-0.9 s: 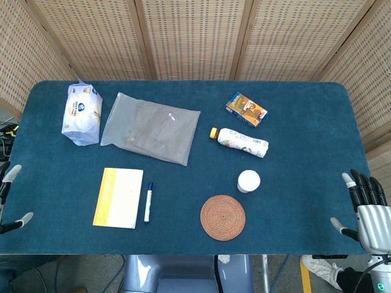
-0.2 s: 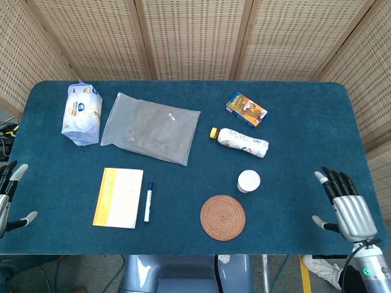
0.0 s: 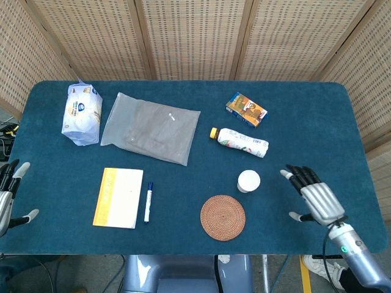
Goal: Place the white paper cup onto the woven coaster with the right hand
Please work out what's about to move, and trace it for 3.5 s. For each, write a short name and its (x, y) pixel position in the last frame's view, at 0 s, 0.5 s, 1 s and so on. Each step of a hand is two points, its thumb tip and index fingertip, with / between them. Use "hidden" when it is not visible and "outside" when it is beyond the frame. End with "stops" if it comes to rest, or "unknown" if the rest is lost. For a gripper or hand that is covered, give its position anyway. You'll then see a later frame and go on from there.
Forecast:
white paper cup: (249, 181) (249, 181) (248, 182) (235, 195) (226, 208) (225, 216) (222, 214) (222, 214)
right robot hand: (290, 213)/(281, 171) (259, 201)/(243, 168) (250, 193)/(239, 170) (239, 205)/(225, 183) (231, 217)/(215, 197) (230, 225)/(214, 206) (229, 226)/(206, 197) (252, 214)/(229, 178)

